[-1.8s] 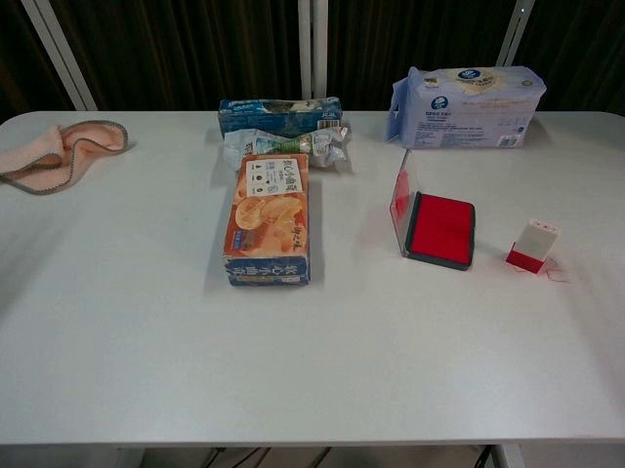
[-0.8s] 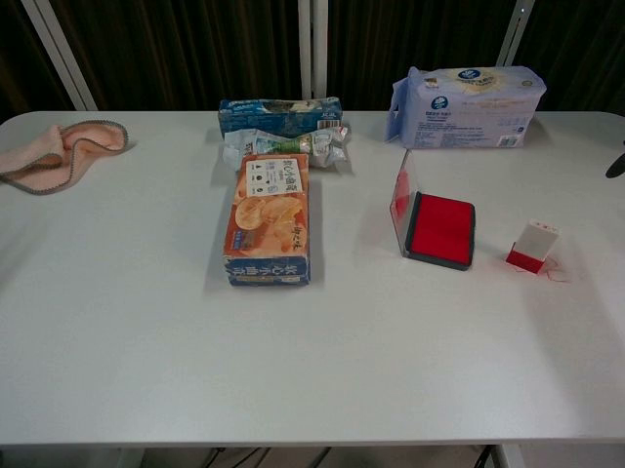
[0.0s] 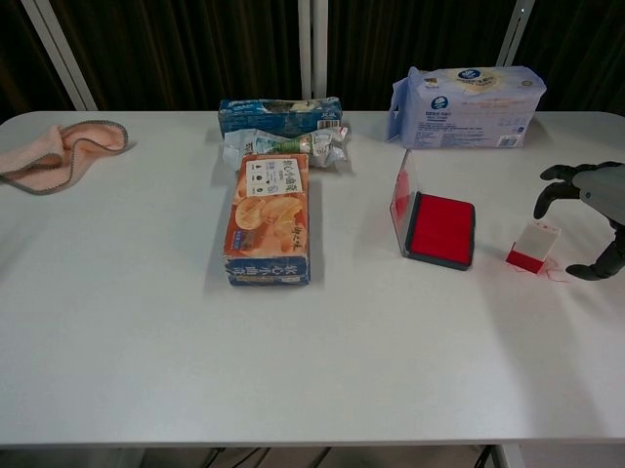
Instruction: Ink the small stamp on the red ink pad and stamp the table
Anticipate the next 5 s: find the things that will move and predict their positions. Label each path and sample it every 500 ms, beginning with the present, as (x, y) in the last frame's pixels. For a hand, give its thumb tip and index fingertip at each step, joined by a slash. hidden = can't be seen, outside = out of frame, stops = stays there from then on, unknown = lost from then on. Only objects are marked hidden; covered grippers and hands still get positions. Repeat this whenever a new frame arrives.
small white and red stamp: (533, 247) (532, 247) (535, 253) (536, 257) (536, 257) (536, 257) (536, 257) (535, 257) (532, 256) (527, 232) (509, 208)
five-fingered robot hand: (568, 269)/(537, 215) (552, 276)/(522, 229) (549, 277)/(526, 238) (547, 272)/(513, 229) (555, 258)/(503, 212) (561, 254)/(523, 226) (547, 259)/(524, 238) (542, 261)/(528, 243) (535, 264)/(534, 244) (529, 241)/(535, 219) (509, 215)/(515, 193)

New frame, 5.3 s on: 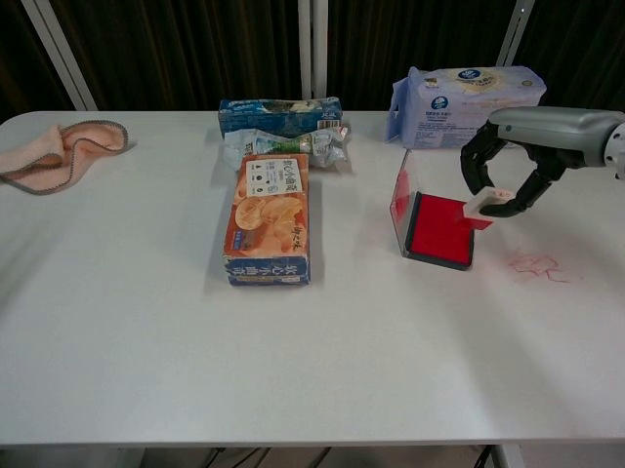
small white and red stamp: (486, 208) (463, 213) (452, 224) (453, 218) (456, 207) (541, 234) (558, 248) (548, 254) (548, 257) stops
five-fingered robot hand: (482, 211)/(488, 190) (459, 215)/(466, 194) (445, 228)/(452, 205) (446, 223)/(453, 199) (449, 213)/(456, 188) (535, 235)/(540, 210) (552, 250)/(556, 224) (543, 256)/(546, 232) (545, 259)/(547, 235) (549, 257)/(545, 239) (551, 262)/(542, 245)

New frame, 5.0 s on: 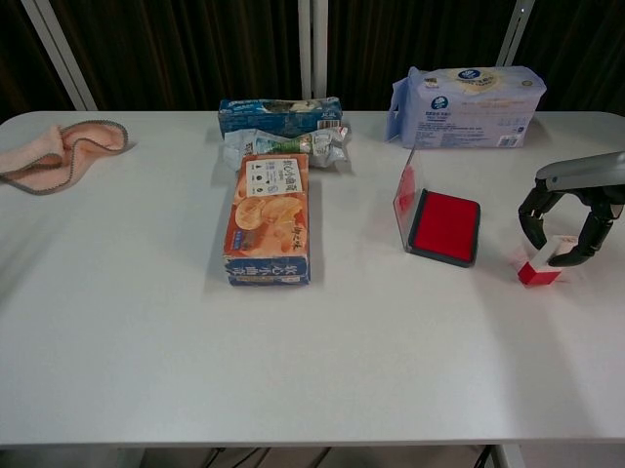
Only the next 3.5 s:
small white and red stamp: (546, 260) (547, 261) (543, 260) (539, 260) (542, 264) (546, 268) (549, 273) (550, 274)
five-fingered robot hand: (551, 262)/(542, 245) (547, 259)/(538, 245) (547, 254)/(536, 241) (549, 250)/(536, 236) (553, 250)/(540, 235) (559, 252)/(545, 238) (563, 242)/(548, 236) outside

